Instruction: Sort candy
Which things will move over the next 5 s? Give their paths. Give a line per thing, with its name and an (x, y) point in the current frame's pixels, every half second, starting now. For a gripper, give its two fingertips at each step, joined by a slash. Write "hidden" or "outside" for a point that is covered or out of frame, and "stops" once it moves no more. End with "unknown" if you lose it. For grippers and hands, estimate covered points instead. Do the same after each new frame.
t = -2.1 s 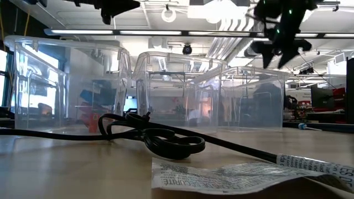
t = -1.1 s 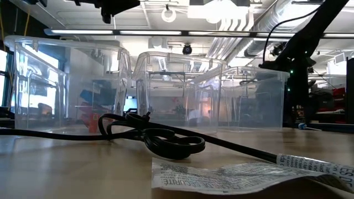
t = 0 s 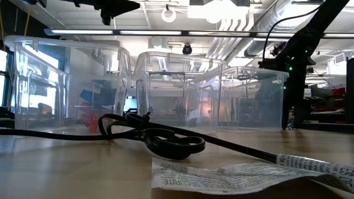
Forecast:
clear plastic bin: (69, 87) (69, 87) (69, 87) (69, 87) (69, 87) (69, 87) (69, 87) (66, 86) (55, 82) stops
clear plastic bin: (179, 92) (179, 92) (177, 92) (176, 92) (176, 92) (176, 92) (176, 92) (174, 92) (172, 90) stops
blue lollipop: (292, 127) (296, 126) hidden (236, 54) hidden hidden hidden hidden hidden hidden hidden
red wrapped candy: (93, 122) (93, 122) (93, 122) (93, 122) (93, 122) (93, 122) (93, 122) (91, 122) (80, 122) (73, 123) (70, 123)
robot's left gripper: (140, 5)/outside outside outside outside outside (131, 17)/(136, 13) (121, 66)/(126, 66) (114, 95)/(119, 96) (103, 101)/(106, 102) (108, 105)/(112, 106) (99, 120)/(102, 122)
robot's right gripper: (285, 130)/(296, 130) (295, 128)/(298, 127) (274, 92)/(276, 92) (242, 57)/(243, 58) (222, 47)/(226, 55) (220, 39)/(224, 49) (218, 50)/(223, 58) (213, 79)/(220, 86) (212, 77)/(218, 85) (206, 65)/(211, 74) (204, 59)/(208, 69)

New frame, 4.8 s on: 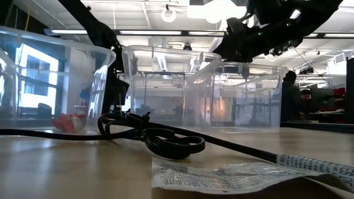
robot's left gripper: (100, 117)/(104, 118) (98, 124)/(100, 126) (106, 118)/(107, 120) (107, 119)/(108, 119) (104, 125)/(104, 128) (116, 107)/(116, 107) (104, 112)/(105, 113) (98, 114)/(103, 118) (95, 124)/(101, 128) (91, 125)/(97, 129) (97, 126)/(97, 126)
robot's right gripper: (205, 62)/(209, 72) (204, 60)/(208, 70) (204, 62)/(209, 71) (205, 64)/(210, 73) (205, 64)/(209, 73) (205, 64)/(210, 73) (205, 64)/(210, 73) (206, 66)/(210, 75) (206, 66)/(211, 75) stops

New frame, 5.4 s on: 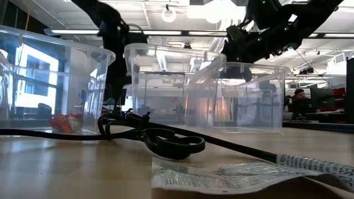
blue lollipop: (120, 106) (151, 80) (183, 53) (205, 52) (216, 89) (226, 127) stops
robot's left gripper: (117, 99)/(117, 99) (145, 62)/(145, 62) (197, 24)/(197, 24) (210, 22)/(210, 22) (212, 42)/(215, 40) (142, 38)/(150, 36) (83, 66)/(92, 68) (71, 94)/(79, 98) (63, 116)/(70, 120) (67, 122)/(72, 125) (102, 88)/(102, 88)
robot's right gripper: (207, 69)/(212, 78) (211, 36)/(213, 46) (221, 3)/(221, 15) (221, 6)/(221, 18) (221, 7)/(221, 18) (221, 13)/(222, 24) (221, 16)/(222, 27) (221, 18)/(222, 28) (219, 31)/(221, 41) (219, 33)/(220, 43) (218, 35)/(221, 44)

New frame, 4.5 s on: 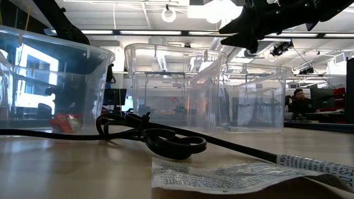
clear plastic bin: (52, 82) (52, 82) (52, 82) (52, 82) (52, 82) (57, 84) (62, 85) (70, 89) (81, 93) (85, 95) (85, 95)
red wrapped candy: (66, 123) (66, 123) (66, 123) (66, 123) (66, 123) (74, 123) (81, 123) (88, 123) (95, 123) (98, 123) (98, 123)
purple wrapped candy: hidden (114, 70) (143, 49) (178, 112) (180, 125) (180, 125) (180, 125) (181, 126) stops
robot's left gripper: (67, 122)/(72, 125) (102, 88)/(102, 88) (147, 44)/(147, 44) (173, 47)/(175, 44) (127, 26)/(126, 8) (84, 66)/(84, 66) (83, 88)/(83, 88) (126, 84)/(126, 84) (132, 72)/(132, 72) (147, 20)/(147, 20) outside
robot's right gripper: (219, 33)/(220, 43) (218, 35)/(221, 44) (218, 32)/(221, 43) (218, 32)/(221, 43) (218, 34)/(221, 45) (218, 35)/(221, 45) (219, 36)/(222, 46) (215, 45)/(218, 55) (210, 35)/(213, 46) outside outside

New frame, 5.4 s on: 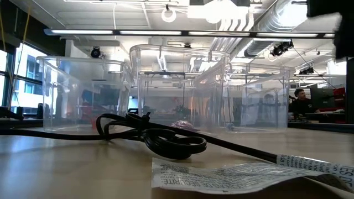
clear plastic bin: (180, 90) (180, 90) (180, 90) (180, 90) (180, 90) (180, 90) (184, 87) (201, 79) stops
purple wrapped candy: (184, 126) (184, 126) (184, 126) (184, 126) (184, 126) (184, 126) (184, 123) (187, 113) (187, 126) stops
purple wrapped candy: hidden hidden hidden hidden (209, 22) (193, 67) (177, 110) (176, 104) (173, 124) stops
robot's left gripper: outside (135, 1)/(135, 1) (133, 5)/(133, 5) (132, 7)/(132, 7) (130, 11)/(130, 11) (127, 15)/(127, 15) (127, 15)/(127, 15) (127, 17)/(127, 17) (125, 19)/(125, 19) stops
robot's right gripper: (339, 32)/(336, 60) outside outside (336, 90)/(335, 90) (220, 22)/(220, 22) (171, 48)/(174, 48) (182, 58)/(188, 57) (235, 58)/(232, 59) (217, 12)/(217, 18) (352, 4)/(342, 21) outside

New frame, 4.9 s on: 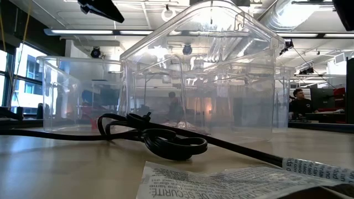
red wrapped candy: hidden hidden hidden hidden hidden (131, 18) (118, 75) (105, 118) (101, 122) stops
robot's left gripper: (124, 21)/(124, 21) (124, 21)/(124, 21) (122, 23)/(122, 23) (122, 23)/(122, 23) (130, 11)/(130, 11) outside outside outside outside outside outside
robot's right gripper: outside outside outside outside outside (149, 4)/(149, 4) (123, 31)/(125, 33) (139, 27)/(147, 33) (241, 5)/(243, 15) outside outside

